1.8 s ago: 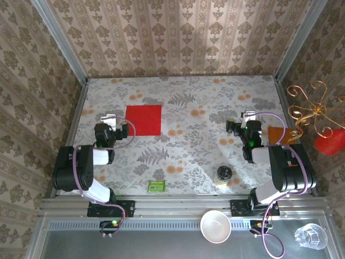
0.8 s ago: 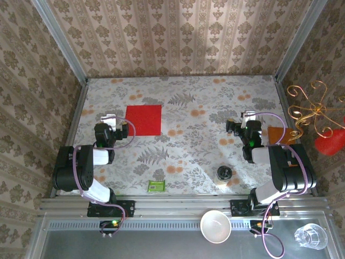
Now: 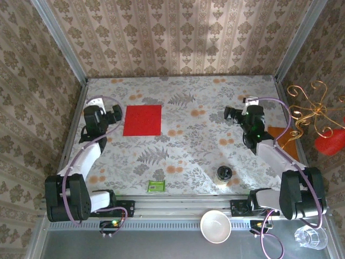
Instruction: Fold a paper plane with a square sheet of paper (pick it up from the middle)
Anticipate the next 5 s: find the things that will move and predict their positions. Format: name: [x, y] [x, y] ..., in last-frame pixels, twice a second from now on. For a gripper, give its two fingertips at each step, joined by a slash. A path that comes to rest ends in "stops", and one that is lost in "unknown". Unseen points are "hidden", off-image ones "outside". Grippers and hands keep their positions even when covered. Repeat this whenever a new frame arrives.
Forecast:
red paper sheet: [143, 120] [143, 120] [143, 120] [151, 122] [168, 135] [177, 144] [177, 144] [176, 143] [176, 141] [175, 140] [171, 140]
robot's left gripper: [97, 110]/[116, 106] [129, 117]/[142, 111] [134, 116]/[142, 112] [137, 120]/[141, 118] [163, 134]/[166, 133] [165, 138]/[168, 136] [166, 139]/[168, 138] [167, 139]/[167, 138] [166, 139]/[168, 138] [166, 138]/[173, 133] [166, 138]/[175, 131]
robot's right gripper: [231, 107]/[250, 109] [204, 109]/[221, 114] [194, 116]/[205, 122] [194, 118]/[205, 125] [196, 123]/[206, 129] [191, 135]/[197, 138] [191, 141]/[196, 143] [190, 140]/[195, 142] [188, 139]/[193, 141] [185, 138]/[189, 140] [181, 137]/[184, 139]

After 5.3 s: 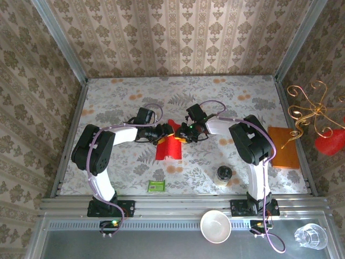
red paper sheet: [169, 140] [173, 136] [175, 123] [177, 121] [177, 121] [181, 120] [182, 121] [180, 130] [180, 134] stops
robot's left gripper: [166, 139]/[173, 133] [166, 131]/[170, 128] [170, 117]/[173, 114] [172, 116]/[174, 113] [169, 117]/[171, 114] [167, 121]/[171, 116] [148, 127]/[157, 116] [153, 132]/[164, 124] [165, 137]/[174, 133] [168, 137]/[177, 133] [173, 135]/[181, 132]
robot's right gripper: [176, 137]/[180, 140] [185, 133]/[191, 137] [183, 117]/[189, 123] [179, 118]/[184, 123] [181, 120]/[183, 123] [184, 123]/[184, 123] [185, 113]/[185, 113] [175, 127]/[176, 127] [177, 132]/[178, 133] [183, 132]/[184, 132] [185, 133]/[186, 134]

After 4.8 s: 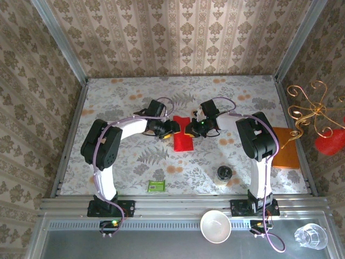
robot's left gripper: [171, 135]/[179, 131] [172, 136]/[179, 134] [172, 137]/[178, 135] [172, 138]/[178, 136] [171, 138]/[178, 137] [171, 139]/[178, 137] [171, 139]/[178, 137] [171, 139]/[178, 137] [171, 139]/[178, 137] [170, 131]/[177, 129] [182, 131]/[183, 131]
robot's right gripper: [185, 133]/[186, 134] [186, 133]/[187, 133] [191, 126]/[195, 128] [199, 126]/[203, 128] [199, 127]/[203, 129] [196, 129]/[200, 132] [188, 130]/[192, 131] [185, 131]/[188, 132] [188, 135]/[189, 135] stops

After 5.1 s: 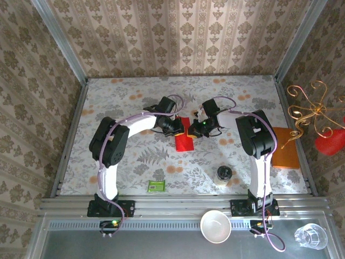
robot's left gripper: [182, 133]/[183, 132] [183, 136]/[183, 135] [176, 136]/[176, 136] [179, 132]/[179, 132] [175, 131]/[175, 131] [181, 127]/[181, 127] [171, 124]/[171, 124] [176, 121]/[176, 121] [173, 118]/[173, 117] [169, 122]/[170, 121] [183, 140]/[183, 140]

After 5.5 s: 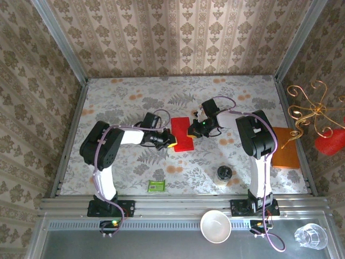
robot's left gripper: [176, 143]/[177, 143] [182, 139]/[182, 139] [173, 151]/[173, 151] [181, 144]/[181, 144] [171, 154]/[171, 154] [175, 135]/[177, 134] stops
robot's right gripper: [189, 137]/[189, 137] [189, 137]/[189, 137] [189, 137]/[189, 138] [189, 137]/[189, 138] [189, 137]/[189, 137] [187, 132]/[192, 135] [198, 144]/[203, 147] [194, 144]/[198, 147] [191, 148]/[195, 150] [189, 146]/[192, 148] [189, 146]/[191, 147]

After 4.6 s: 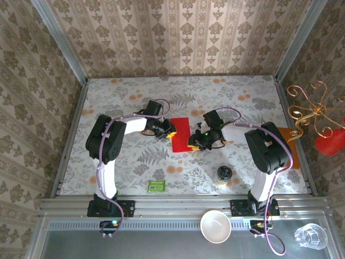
robot's left gripper: [174, 134]/[176, 133] [174, 134]/[176, 132] [173, 127]/[175, 126] [173, 130]/[174, 129] stops
robot's right gripper: [188, 145]/[191, 147] [189, 146]/[190, 147] [190, 147]/[190, 147] [189, 146]/[189, 146] [180, 140]/[180, 140] [178, 139]/[178, 139] [178, 139]/[178, 139] stops

